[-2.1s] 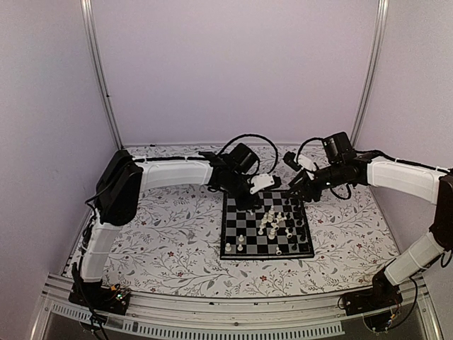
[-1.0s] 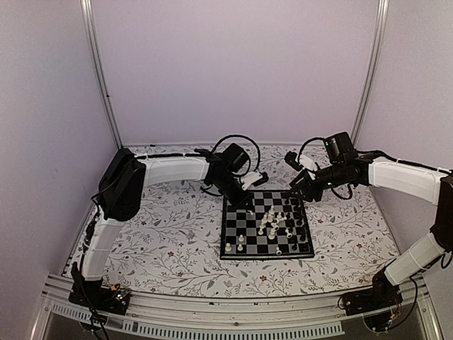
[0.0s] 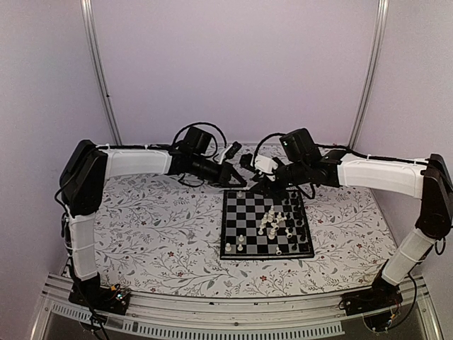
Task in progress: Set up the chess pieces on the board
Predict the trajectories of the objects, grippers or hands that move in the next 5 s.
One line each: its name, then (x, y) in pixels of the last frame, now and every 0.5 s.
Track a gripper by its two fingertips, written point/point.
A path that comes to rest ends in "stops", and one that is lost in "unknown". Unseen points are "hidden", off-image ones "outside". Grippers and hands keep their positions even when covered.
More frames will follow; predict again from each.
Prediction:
white pawn: (262, 225) (262, 225) (262, 225) (257, 226) (249, 229) (241, 232) stops
robot's left gripper: (244, 185)/(245, 185) (246, 182)/(247, 182) (246, 182)/(247, 181) (229, 166)/(236, 166) (191, 157)/(200, 159) (187, 151)/(197, 152) (188, 151)/(197, 152) (188, 151)/(198, 152) (193, 152)/(203, 155) (237, 184)/(244, 192) (230, 199)/(239, 206)
robot's right gripper: (250, 191)/(253, 181) (247, 193)/(250, 183) (248, 186)/(249, 184) (245, 192)/(246, 190) (243, 228)/(243, 226) (242, 233)/(242, 231) (241, 234)/(241, 229) (241, 236)/(241, 227) (250, 214)/(251, 202) (286, 234)/(287, 224) (285, 243)/(284, 234)

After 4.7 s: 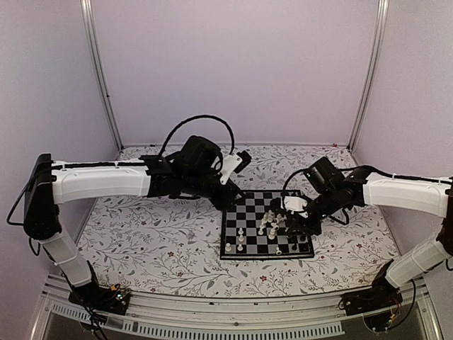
white pawn: (278, 251) (278, 251) (275, 251) (269, 248) (267, 246) (267, 246) (268, 245) (268, 244) (267, 239) (261, 230) (260, 227)
robot's left gripper: (238, 192)/(246, 199) (228, 194)/(236, 201) (224, 196)/(233, 204) (221, 198)/(230, 206) (218, 200)/(227, 207) (219, 203)/(228, 211) (220, 210)/(229, 218) (227, 213)/(234, 220) (236, 221)/(243, 228) (249, 227)/(255, 233) (257, 227)/(262, 232)
robot's right gripper: (287, 234)/(287, 225) (283, 249)/(282, 240) (279, 253)/(277, 243) (271, 251)/(269, 243) (270, 250)/(269, 242) (271, 249)/(270, 244) (273, 248)/(272, 242) (273, 245)/(273, 243) (273, 240)/(273, 238) (264, 228)/(264, 226) (264, 231)/(263, 229)

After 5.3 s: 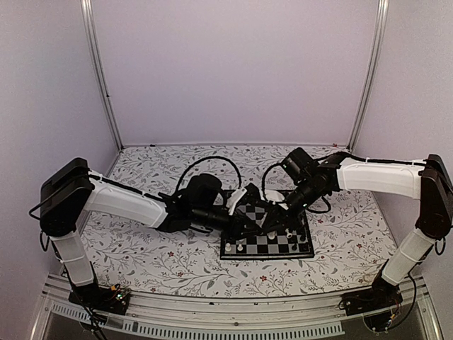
white pawn: (260, 228) (260, 196) (261, 177) (264, 174) (265, 172) (257, 177) (249, 186) (239, 216) (240, 221) stops
robot's left gripper: (259, 230)/(262, 232) (259, 205)/(261, 207) (256, 178)/(259, 179) (261, 176)/(264, 178) (263, 175)/(266, 177) (257, 169)/(266, 176) (184, 117)/(203, 123) (172, 123)/(192, 130) stops
robot's right gripper: (264, 231)/(264, 229) (281, 177)/(282, 170) (273, 172)/(270, 172) (270, 173)/(267, 173) (269, 172)/(267, 173) (266, 169)/(266, 169) (249, 188)/(249, 187) (239, 218)/(240, 217) (240, 221)/(240, 219) (239, 224)/(240, 219) (246, 220)/(248, 212)

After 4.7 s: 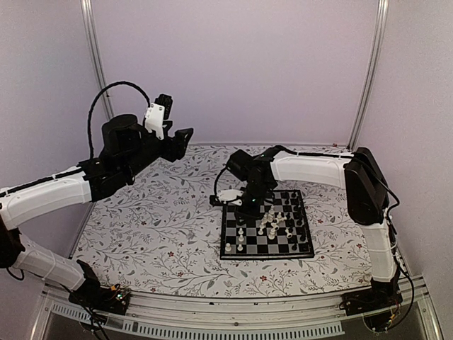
tall white chess piece: (272, 233) (272, 233) (272, 233) (271, 231) (260, 213) (239, 204) (233, 207) (234, 211) stops
robot's left gripper: (172, 124)/(192, 131) (172, 124)/(192, 132) (175, 129)/(195, 136) (176, 129)/(196, 137) stops
robot's right gripper: (239, 225)/(240, 218) (260, 219)/(262, 210) (269, 232)/(270, 222) (269, 233)/(270, 226) (259, 214)/(259, 211) (236, 204)/(237, 201) (228, 209)/(229, 207) (230, 215)/(230, 213) stops

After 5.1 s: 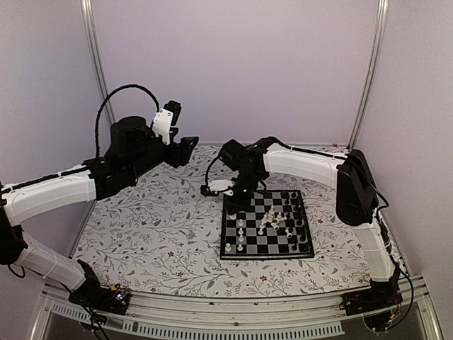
robot's left gripper: (177, 131)/(197, 139) (177, 131)/(198, 139) (178, 131)/(198, 140) (178, 131)/(198, 140) (178, 131)/(198, 140) (179, 131)/(199, 140) (179, 131)/(199, 140) (182, 136)/(201, 145) (205, 154)/(219, 165) (225, 169)/(236, 181) (223, 169)/(234, 181)
robot's right gripper: (230, 214)/(230, 211) (229, 217)/(229, 214) (229, 218)/(229, 215) (229, 222)/(230, 215) (230, 220)/(230, 217) (229, 216)/(230, 213) (230, 221)/(230, 216) (240, 204)/(242, 195) (297, 201)/(300, 194) (291, 231)/(291, 224) (287, 229)/(288, 222)

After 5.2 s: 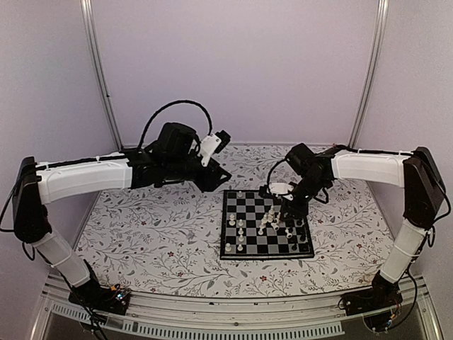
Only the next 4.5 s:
white pawn: (283, 219) hidden hidden hidden hidden (280, 220) (280, 221) (280, 221) (278, 214) (266, 193)
robot's left gripper: (219, 167)/(231, 178) (213, 166)/(225, 177) (212, 167)/(224, 177) (212, 167)/(224, 177) (214, 168)/(226, 178) (215, 167)/(228, 177) (217, 168)/(229, 178) (217, 169)/(229, 179) (217, 169)/(229, 179) (210, 168)/(223, 178)
robot's right gripper: (282, 219)/(283, 212) (279, 219)/(280, 211) (276, 224)/(276, 217) (275, 225)/(275, 220) (272, 225)/(273, 217) (278, 215)/(279, 208) (278, 218)/(279, 211) (279, 220)/(280, 215) (279, 213)/(279, 212) (262, 192)/(262, 190)

